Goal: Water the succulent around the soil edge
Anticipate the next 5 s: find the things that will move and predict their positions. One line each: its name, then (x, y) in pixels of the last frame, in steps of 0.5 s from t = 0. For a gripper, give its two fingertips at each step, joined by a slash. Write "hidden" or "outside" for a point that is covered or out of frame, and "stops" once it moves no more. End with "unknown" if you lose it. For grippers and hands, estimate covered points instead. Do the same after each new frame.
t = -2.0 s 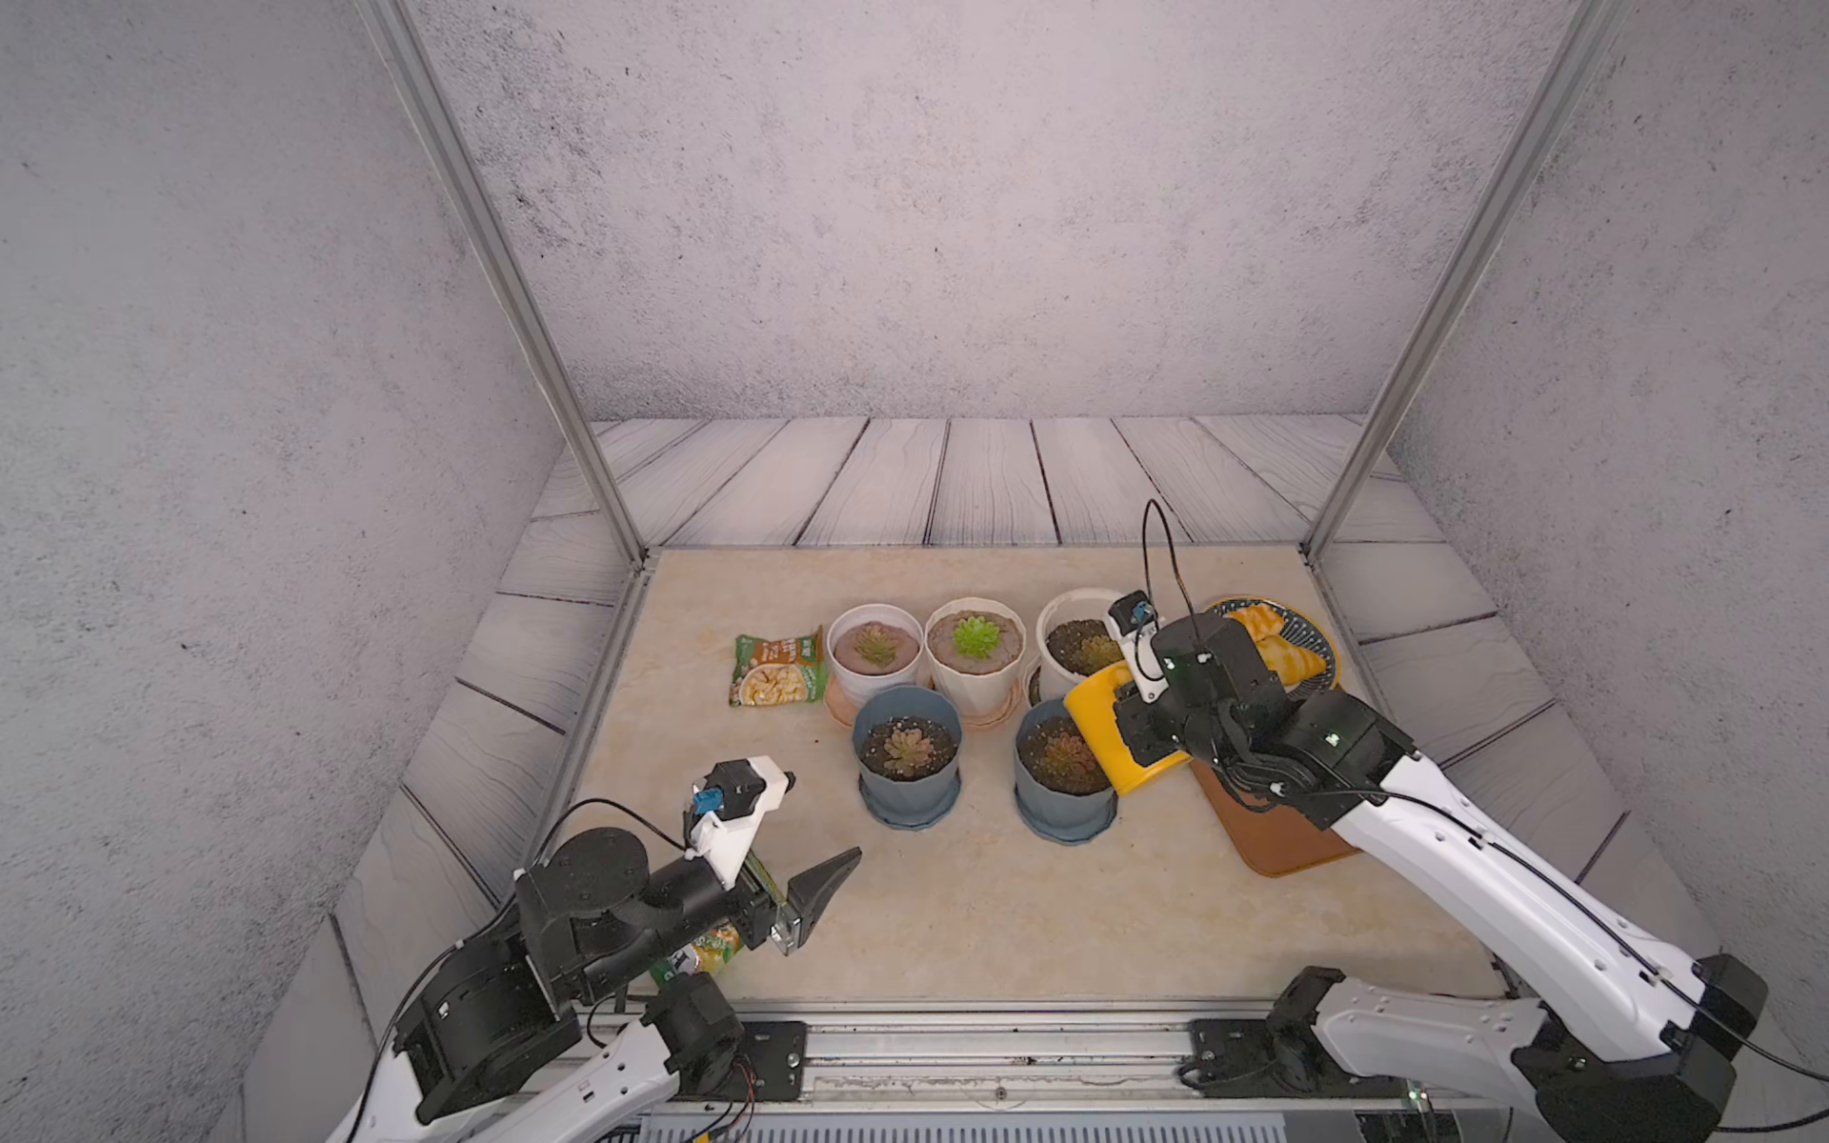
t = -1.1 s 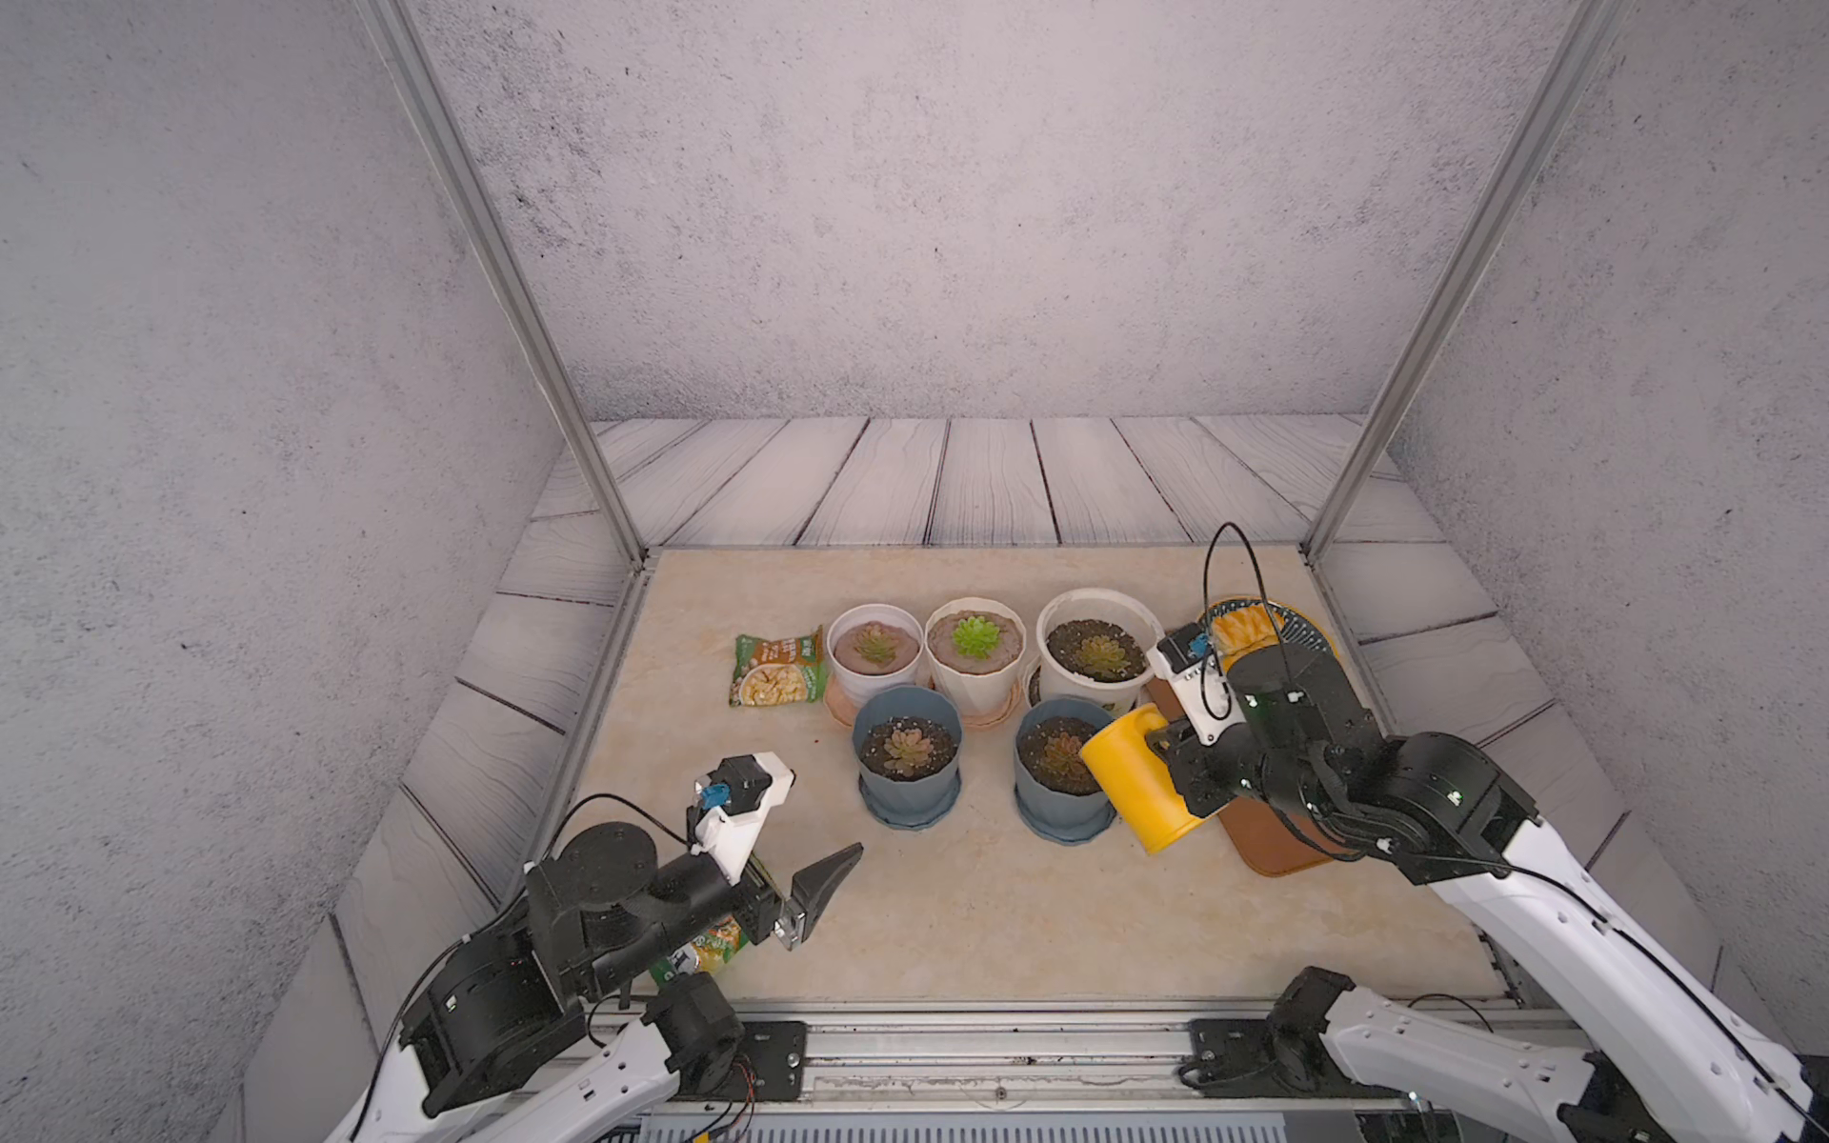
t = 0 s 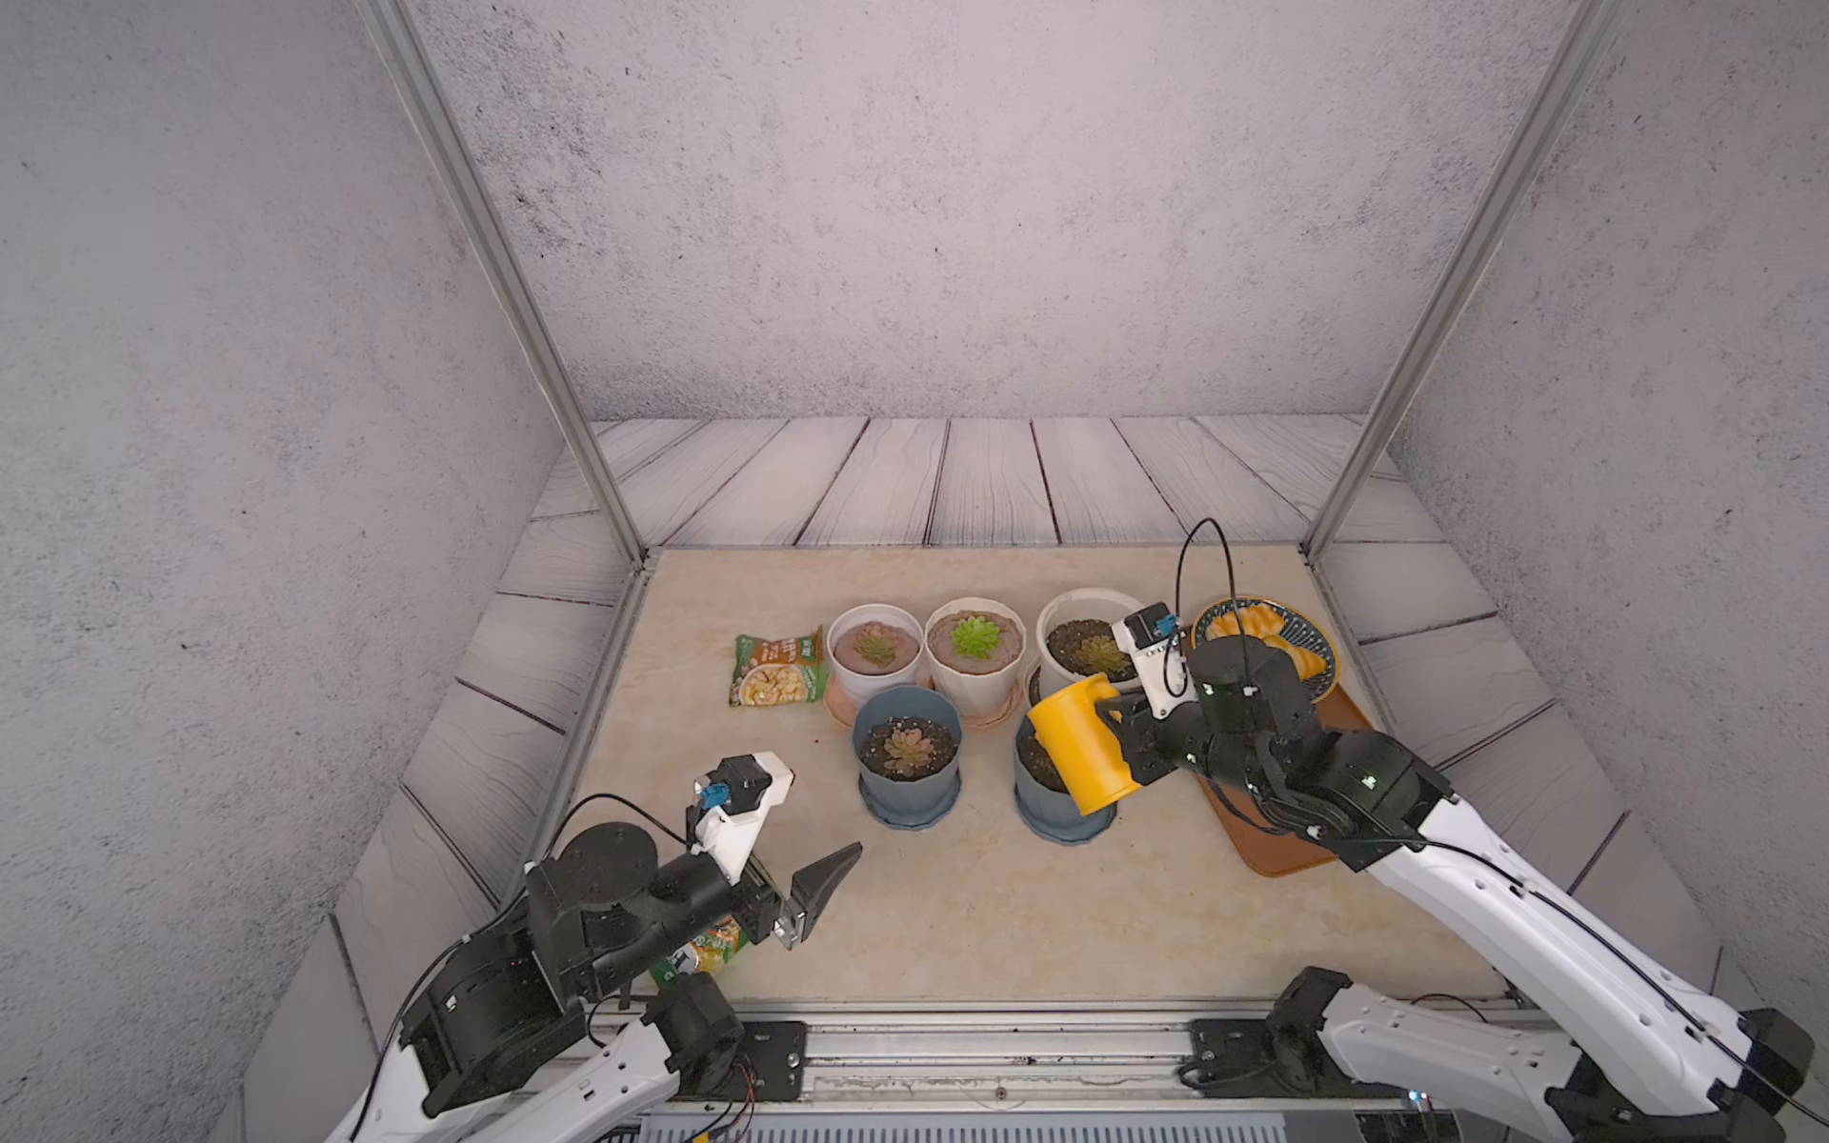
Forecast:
yellow watering can: (1083, 743) (1103, 754) (1135, 777) (1149, 734) (1135, 672) (1119, 635) (1100, 637) (1106, 612) (1126, 606) (1142, 617) (1157, 633)
robot's left gripper: (796, 778)/(861, 849) (793, 776)/(860, 845) (819, 729)/(888, 776) (876, 700)/(946, 742) (899, 747)/(962, 798) stops
robot's right gripper: (1100, 707)/(1113, 701) (1137, 734)/(1149, 728) (1183, 784)/(1193, 774) (1200, 745)/(1211, 734) (1153, 627)/(1167, 620) (1127, 609)/(1140, 604) (1108, 603)/(1120, 598) (1108, 576)/(1121, 571) (1123, 572)/(1136, 568) (1136, 579)/(1150, 575) (1155, 598)/(1169, 594)

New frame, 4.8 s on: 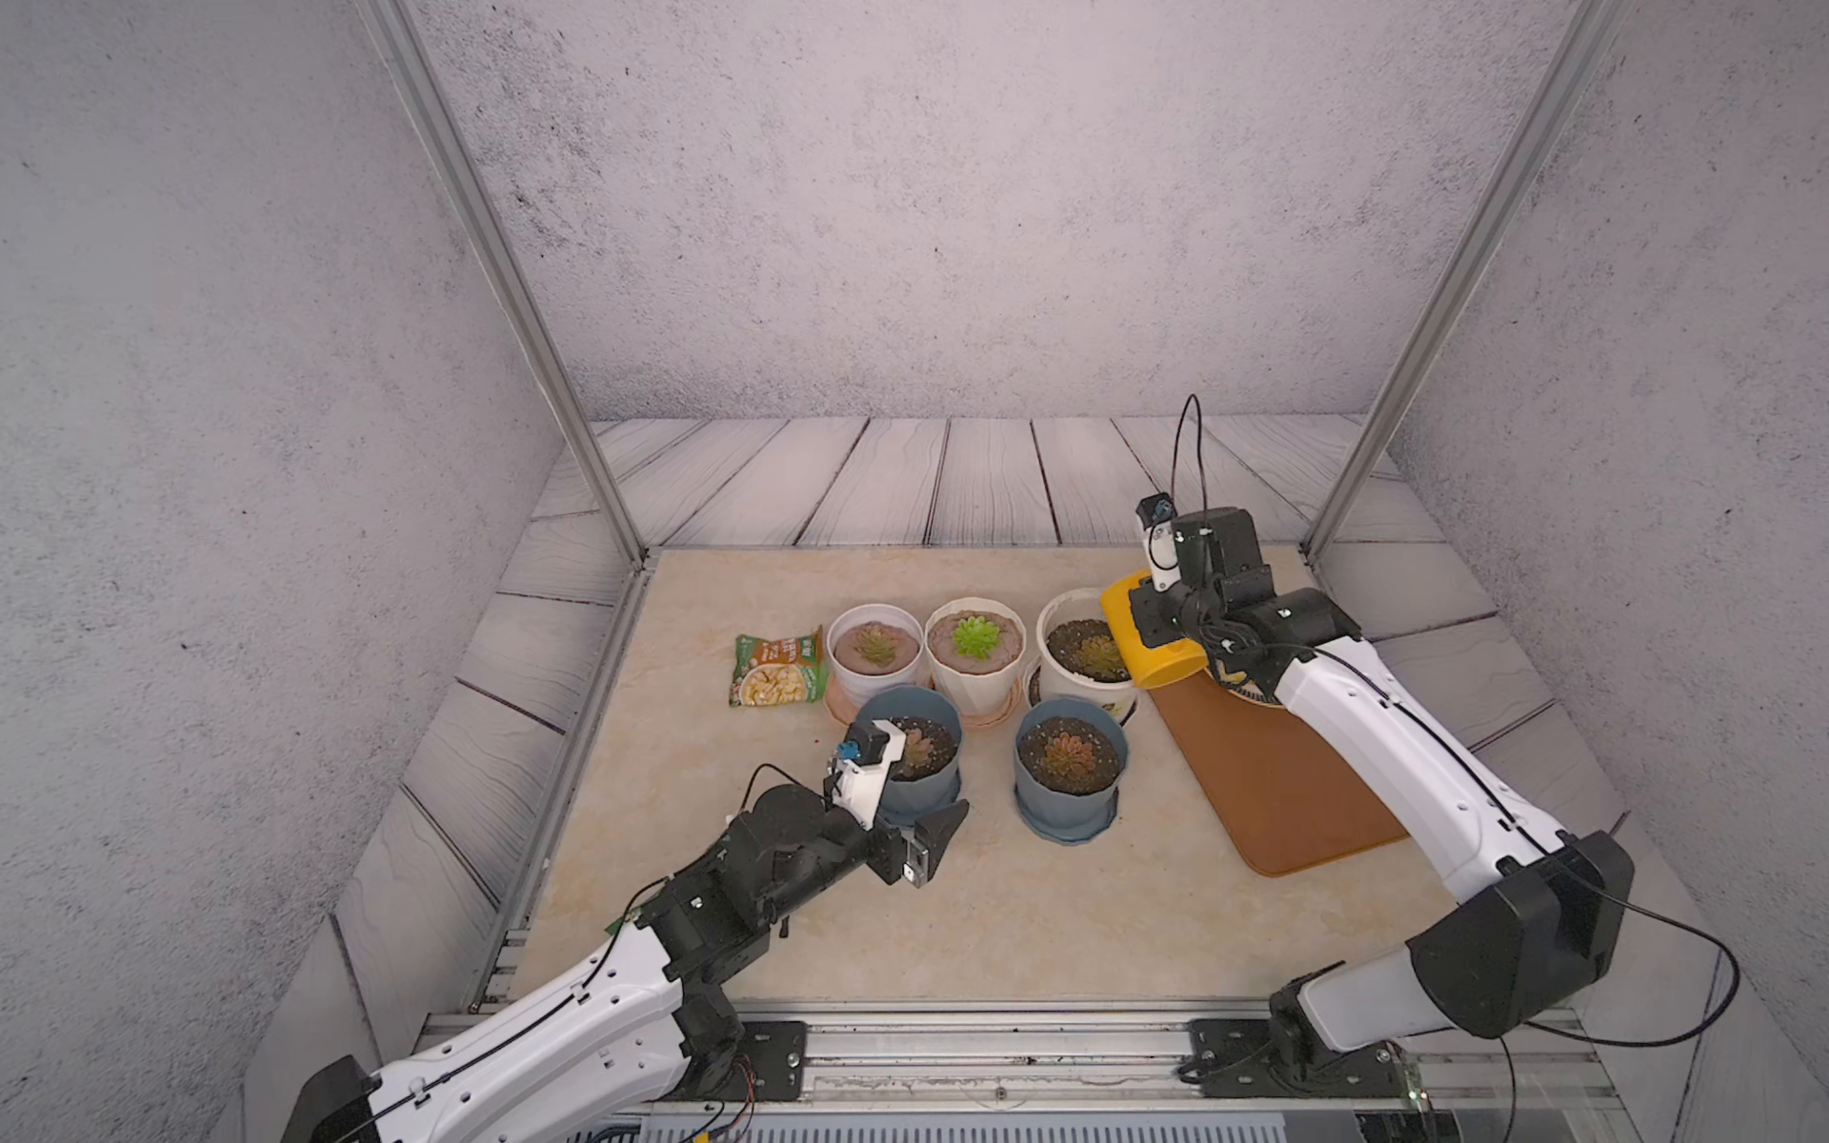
yellow watering can: (1152, 629) (1166, 640) (1168, 658) (1152, 666) (1121, 654) (1106, 627) (1116, 599) (1141, 610) (1164, 637) (1169, 674) (1156, 712)
robot's right gripper: (1147, 592)/(1160, 587) (1161, 605)/(1176, 601) (1179, 628)/(1194, 624) (1159, 634)/(1173, 631) (1127, 616)/(1140, 614) (1112, 587)/(1124, 586) (1119, 557)/(1133, 555) (1142, 571)/(1156, 569) (1166, 603)/(1180, 599) (1175, 642)/(1189, 640) (1202, 718)/(1213, 709)

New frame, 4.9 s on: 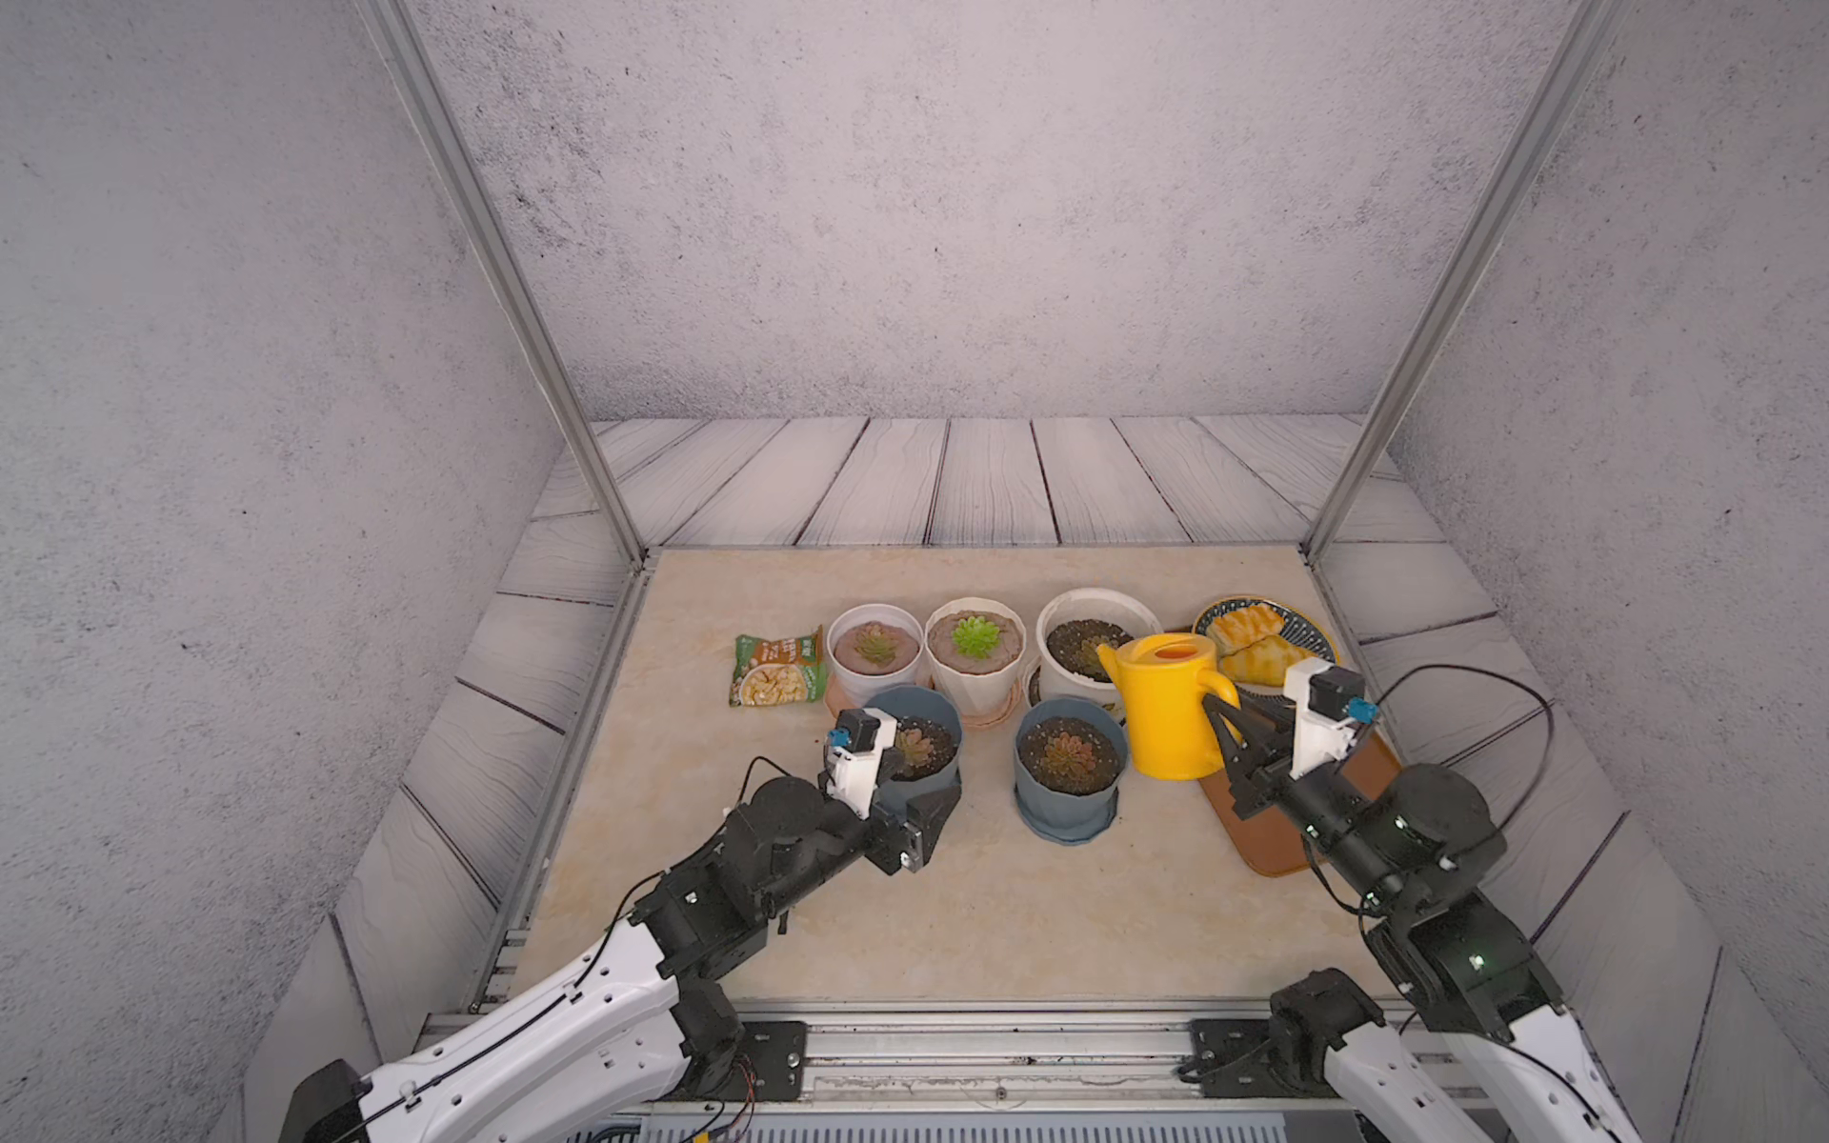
yellow watering can: (1169, 703) (1120, 738) (1086, 756) (1069, 762) (1061, 778) (1052, 793) (1040, 753) (1027, 729) (1003, 716) (1005, 763) (1037, 794)
robot's left gripper: (904, 756)/(959, 789) (919, 717)/(967, 738) (962, 717)/(991, 725) (974, 707)/(992, 710) (951, 697)/(967, 700) (928, 685)/(951, 694) (906, 703)/(964, 712) (951, 666)/(985, 668) (923, 645)/(949, 648) (941, 680)/(967, 686) (873, 700)/(927, 722)
robot's right gripper: (1202, 696)/(1214, 691) (1185, 753)/(1192, 741) (1154, 754)/(1158, 742) (1131, 753)/(1135, 740) (1081, 754)/(1086, 739) (1066, 787)/(1073, 775) (1088, 762)/(1093, 746) (1077, 744)/(1082, 729) (1043, 729)/(1050, 717) (1050, 793)/(1057, 781) (1085, 830)/(1093, 818)

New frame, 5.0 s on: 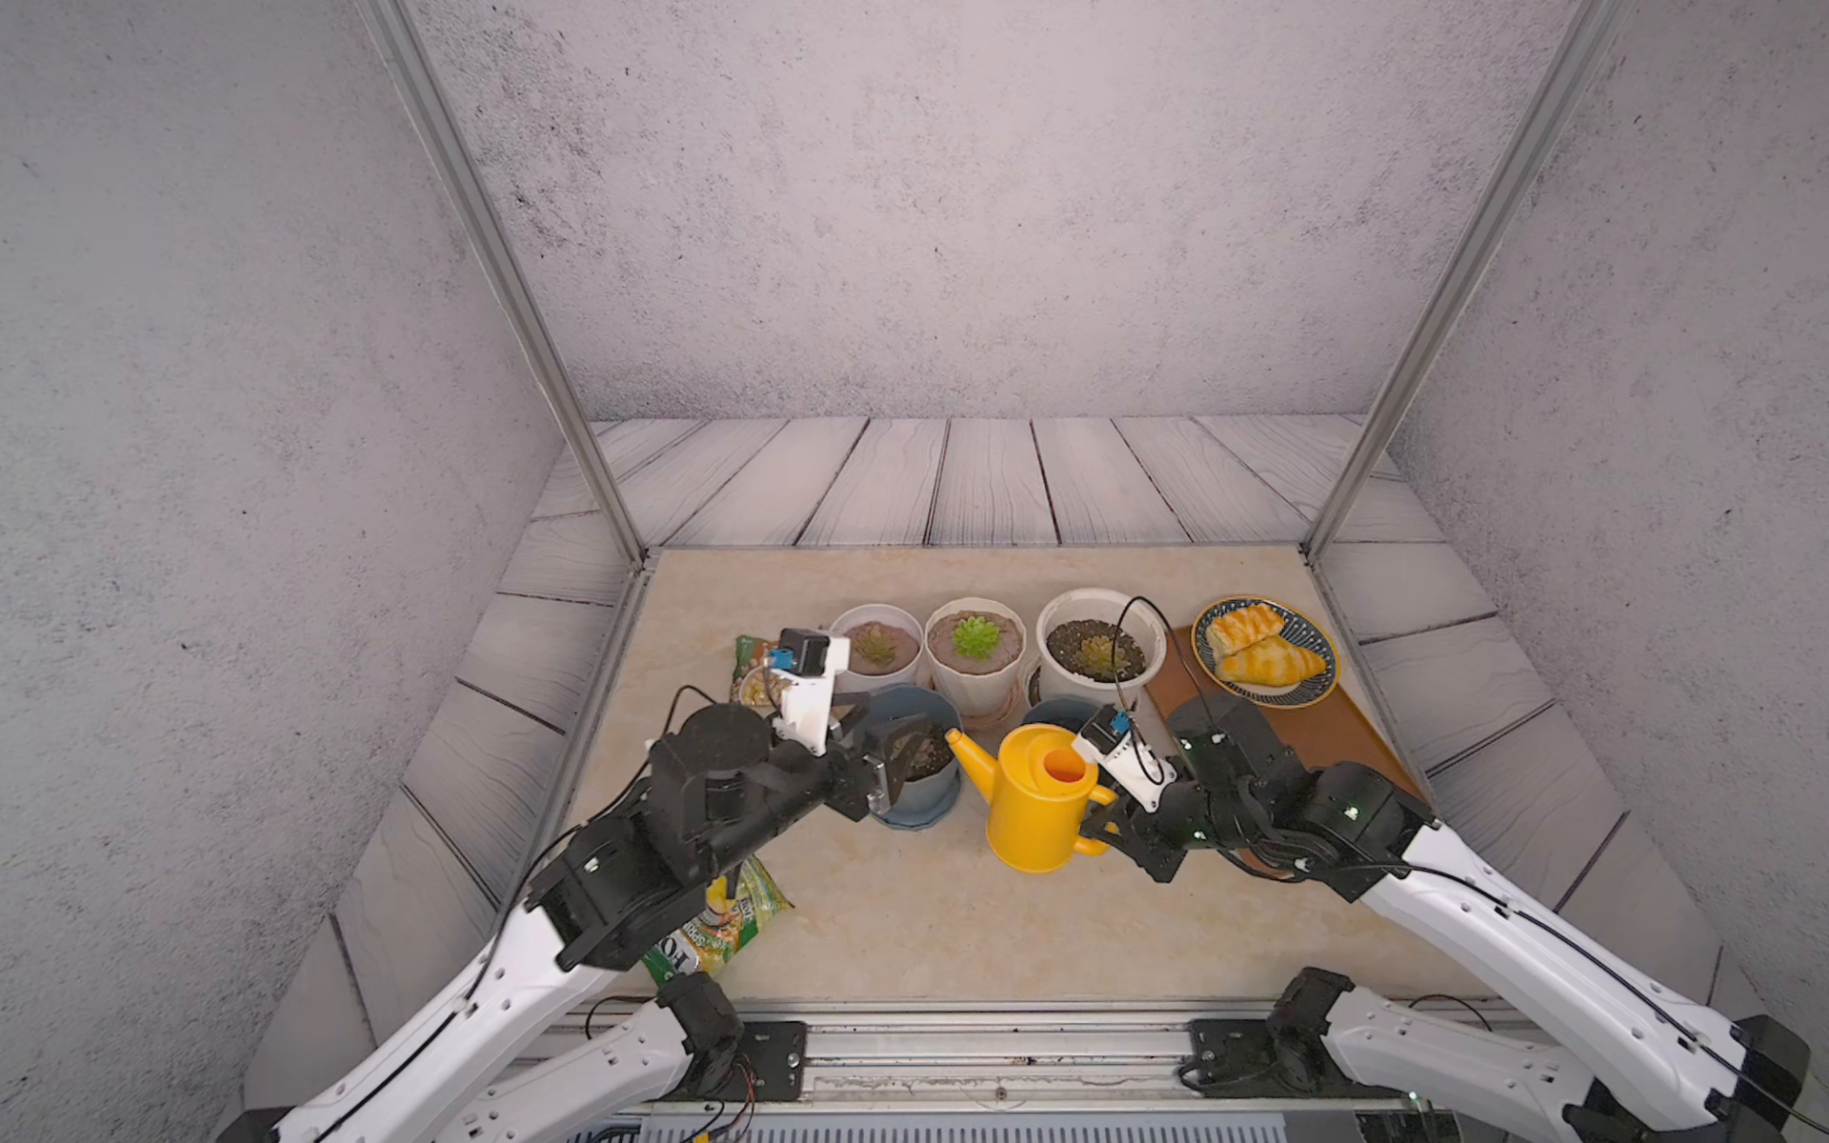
yellow watering can: (1037, 794) (981, 849) (944, 888) stops
robot's left gripper: (873, 700)/(927, 722) (707, 779)/(789, 813) (697, 787)/(781, 821) (696, 787)/(780, 821) (700, 790)/(783, 824) (708, 794)/(790, 829) (709, 795)/(790, 828) (709, 782)/(795, 808) (707, 719)/(802, 725) (701, 684)/(781, 679) (687, 722)/(761, 712)
robot's right gripper: (1085, 830)/(1093, 818) (1023, 861)/(1030, 848) (990, 905)/(995, 890) (1002, 938)/(1030, 854) (1158, 738)/(1251, 709) (1210, 714)/(1294, 714) (1204, 709)/(1281, 718) (1205, 691)/(1282, 701) stops

